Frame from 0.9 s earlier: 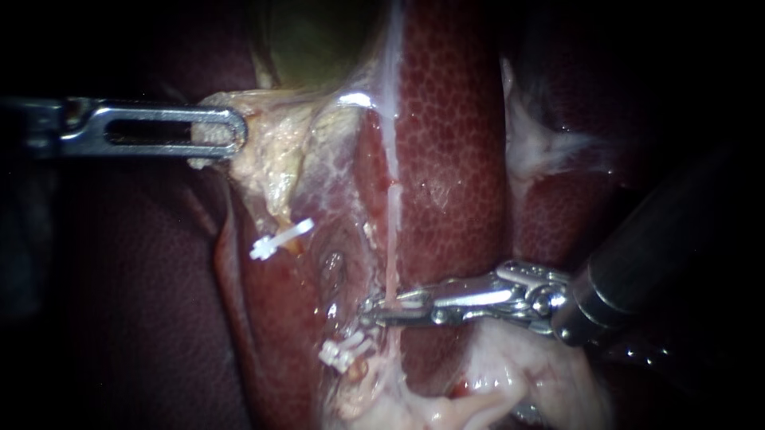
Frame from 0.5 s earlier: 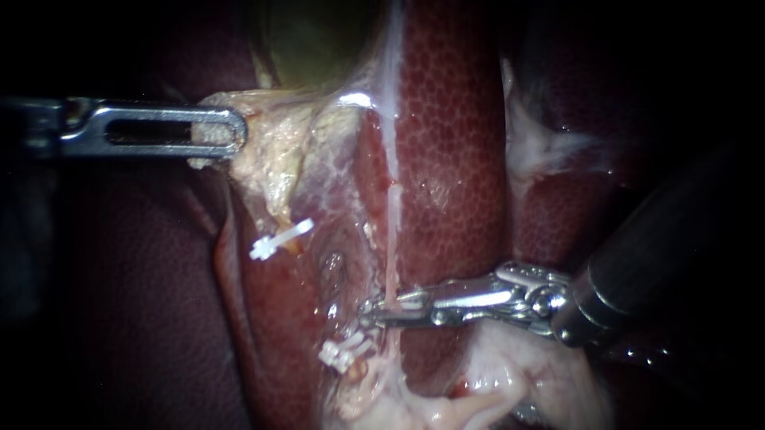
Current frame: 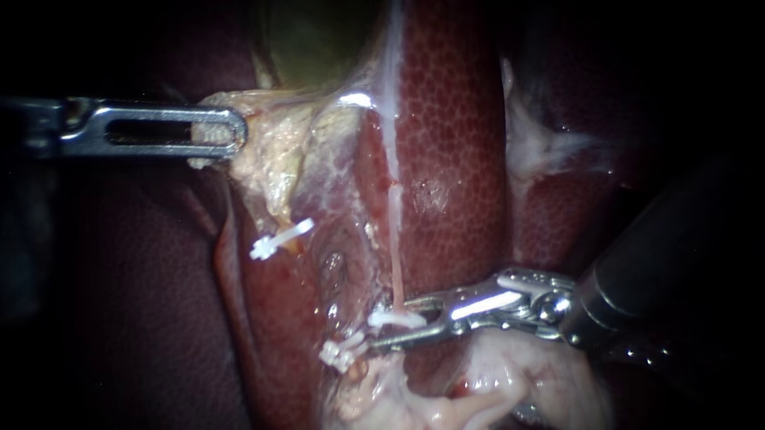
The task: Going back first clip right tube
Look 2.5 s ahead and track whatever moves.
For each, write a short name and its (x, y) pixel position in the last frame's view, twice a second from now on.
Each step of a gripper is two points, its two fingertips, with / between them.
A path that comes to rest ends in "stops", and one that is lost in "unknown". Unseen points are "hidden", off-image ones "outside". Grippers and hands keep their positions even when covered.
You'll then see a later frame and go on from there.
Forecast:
white surgical clip: (396, 319) (411, 309) (398, 319) (392, 322) stops
green gallbladder with pale neck: (301, 88) (301, 88) (302, 89) (303, 91) (309, 95) (317, 100)
left gripper: (246, 130)/(241, 136) (246, 131)/(241, 137) (248, 132)/(243, 138) (250, 133)/(245, 139) (261, 139)/(256, 145) (275, 147)/(270, 154)
right gripper: (378, 300)/(366, 344) (403, 293)/(399, 344) (422, 281)/(420, 335) (444, 246)/(445, 309) (463, 212)/(467, 283) (470, 205)/(475, 277)

